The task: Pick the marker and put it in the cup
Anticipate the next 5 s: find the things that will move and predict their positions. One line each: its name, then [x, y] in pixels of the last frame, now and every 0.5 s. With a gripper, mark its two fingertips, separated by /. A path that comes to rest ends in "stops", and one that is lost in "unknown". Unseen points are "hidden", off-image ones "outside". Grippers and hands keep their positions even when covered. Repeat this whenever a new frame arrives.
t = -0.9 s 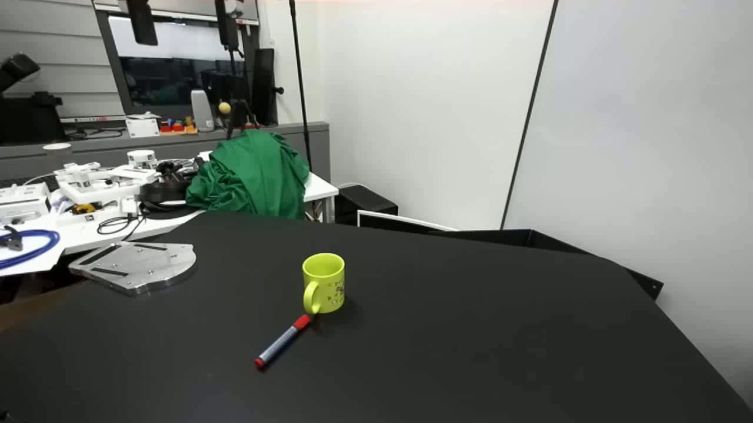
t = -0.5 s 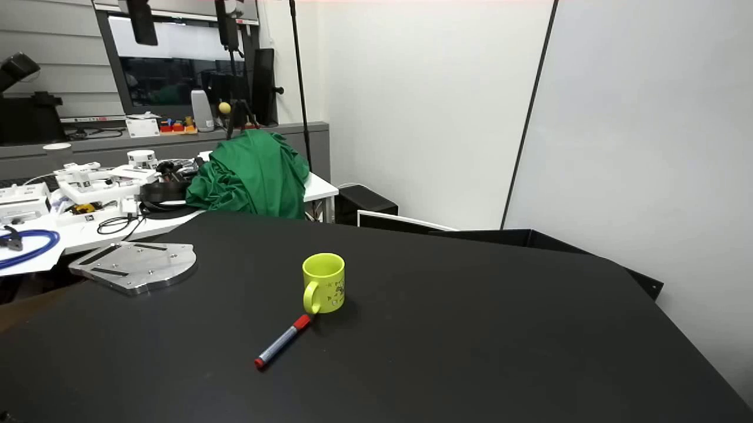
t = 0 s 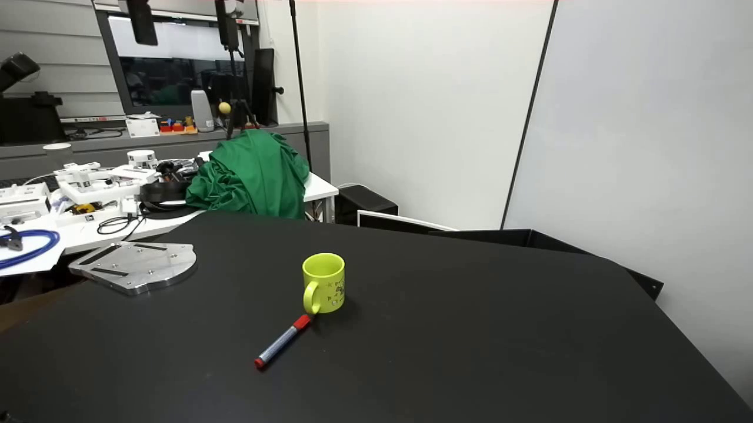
gripper: [230, 44]/[154, 43] [230, 44]/[154, 43] [262, 38]/[198, 46] [273, 114]/[224, 114] [282, 202]/[238, 194] [288, 239]/[244, 230] [293, 247]/[250, 237] [310, 296]/[269, 283] [318, 314]/[281, 301] [307, 322]/[271, 310] [310, 345]/[274, 331]

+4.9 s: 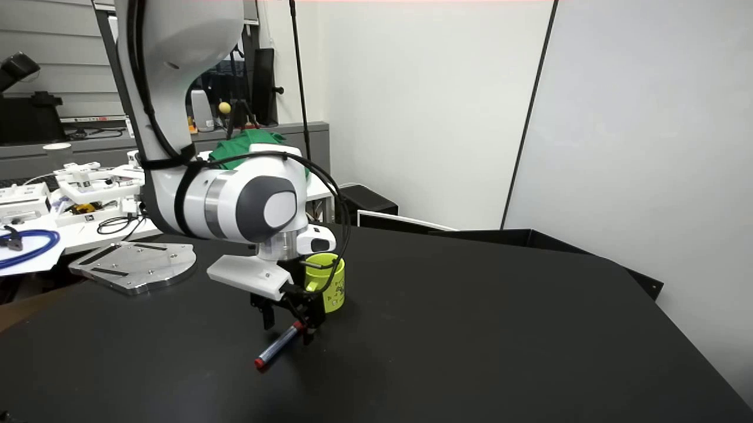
grey marker with red cap: [284, 341] [288, 343] [292, 345] [283, 340] [262, 299] [274, 249] [303, 229] [316, 233] [307, 244] [308, 258] [314, 273]
gripper: [308, 339]/[272, 326] [305, 349]/[279, 339] [304, 349]/[295, 344] [297, 348]/[288, 343] [267, 313]/[260, 308] [275, 259]/[272, 252] [302, 239]/[302, 232] [315, 243]/[316, 235] [304, 254]/[306, 246] [307, 267]/[308, 259] [297, 264]/[301, 245]

